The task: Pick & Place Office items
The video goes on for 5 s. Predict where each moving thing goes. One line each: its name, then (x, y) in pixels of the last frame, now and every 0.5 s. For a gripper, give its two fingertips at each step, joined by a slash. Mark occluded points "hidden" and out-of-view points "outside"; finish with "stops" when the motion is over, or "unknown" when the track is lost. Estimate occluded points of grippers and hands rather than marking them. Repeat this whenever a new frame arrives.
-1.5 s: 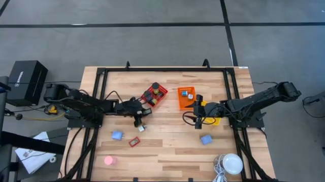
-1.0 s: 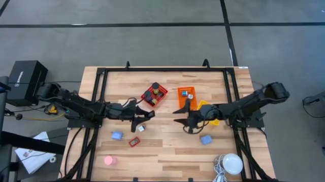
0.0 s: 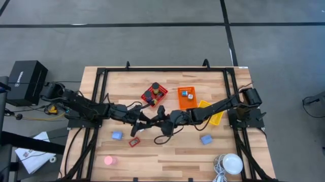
small black stapler: (153, 122) (154, 123) (155, 125) (165, 121) hidden (205, 113) hidden hidden hidden (206, 116) (206, 116)
robot's right gripper: (152, 124)/(150, 121) (152, 126)/(151, 124) (153, 127)/(152, 125) (165, 122)/(165, 120) (195, 111)/(195, 109) (210, 114)/(210, 112) (212, 110)/(213, 108) (213, 113)/(213, 110) (213, 115)/(214, 109) (197, 115)/(197, 108) (175, 105)/(174, 100)

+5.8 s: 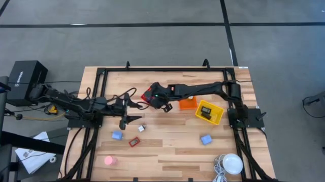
red basket: (154, 95) (154, 95) (154, 95) (154, 95) (154, 95) (155, 96) (156, 96) (160, 103) (160, 105) (160, 106) (161, 108)
yellow bottle with black cap: hidden hidden (152, 102) (152, 102) (152, 102) hidden hidden hidden hidden hidden (159, 114)
dark blue bottle with black cap: (148, 96) (148, 96) (148, 96) (148, 96) (148, 96) (149, 94) (152, 96) (156, 104) hidden hidden hidden
robot's right gripper: (156, 100)/(154, 96) (157, 101)/(155, 97) (157, 100)/(155, 97) (161, 104)/(158, 101) (160, 102)/(158, 99) (160, 104)/(158, 102) (160, 104)/(160, 104) (164, 111)/(164, 111) (165, 115)/(164, 114) (166, 116)/(165, 114) (163, 110)/(162, 108)

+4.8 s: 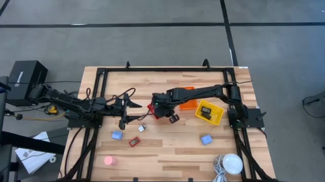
yellow bottle with black cap: hidden (159, 114) (159, 114) (159, 114) (159, 114) (160, 115) hidden hidden hidden hidden (165, 118)
robot's right gripper: (165, 113)/(164, 111) (163, 110)/(162, 107) (165, 112)/(162, 106) (167, 109)/(164, 104) (168, 111)/(165, 106) (169, 112)/(164, 107) (168, 113)/(164, 109) (168, 115)/(163, 110) (169, 112)/(166, 110) (172, 113)/(168, 110) (176, 111)/(172, 106)

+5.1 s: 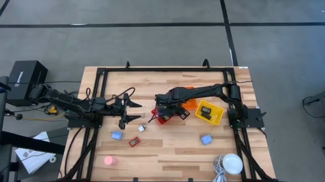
yellow bottle with black cap: (165, 118) (165, 118) (165, 118) (165, 118) (166, 118) (167, 118) (169, 117) (171, 116) hidden hidden hidden
robot's right gripper: (177, 111)/(173, 106) (176, 111)/(172, 106) (177, 113)/(173, 107) (176, 113)/(172, 108) (178, 115)/(174, 110) (179, 115)/(175, 109) (182, 112)/(178, 107) (184, 112)/(181, 106) (186, 108)/(183, 102) (183, 109)/(179, 102) (181, 108)/(177, 102)

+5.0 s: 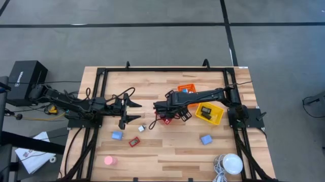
robot's left gripper: (142, 107)/(141, 116) (142, 107)/(141, 116) (142, 107)/(141, 116) (142, 106)/(141, 116) (149, 107)/(149, 115) (152, 115)/(152, 123) (152, 117)/(152, 125) (152, 117)/(152, 125) (152, 117)/(152, 125) (152, 114)/(152, 122) (151, 111)/(153, 118)
robot's right gripper: (181, 108)/(177, 102) (185, 108)/(182, 103) (184, 110)/(183, 105) (188, 117)/(187, 111) (195, 118)/(194, 112) (196, 118)/(195, 113) (189, 119)/(188, 114) (203, 120)/(202, 115) (210, 123)/(208, 118) (210, 133)/(206, 126) (208, 142)/(202, 134)

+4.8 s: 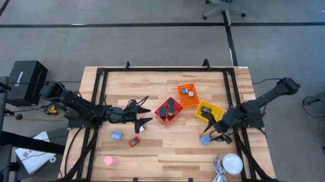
small light blue box: (206, 140) (206, 140) (205, 140) (205, 140) hidden hidden hidden (189, 100) stops
robot's left gripper: (151, 111)/(153, 118) (151, 111)/(153, 118) (151, 111)/(153, 118) (151, 111)/(153, 118) (151, 111)/(153, 118) (151, 111)/(153, 118) (151, 111)/(152, 119) (151, 112)/(152, 119) (151, 112)/(152, 119) (152, 116)/(152, 123) (154, 118)/(154, 126)
robot's right gripper: (210, 140)/(204, 132) (206, 145)/(201, 137) (205, 145)/(201, 137) (205, 145)/(201, 138) (202, 135)/(197, 128) (193, 104)/(192, 97) (190, 103)/(188, 96) (188, 102)/(188, 94) (192, 105)/(193, 97) (194, 106)/(195, 98) (195, 120)/(194, 111)

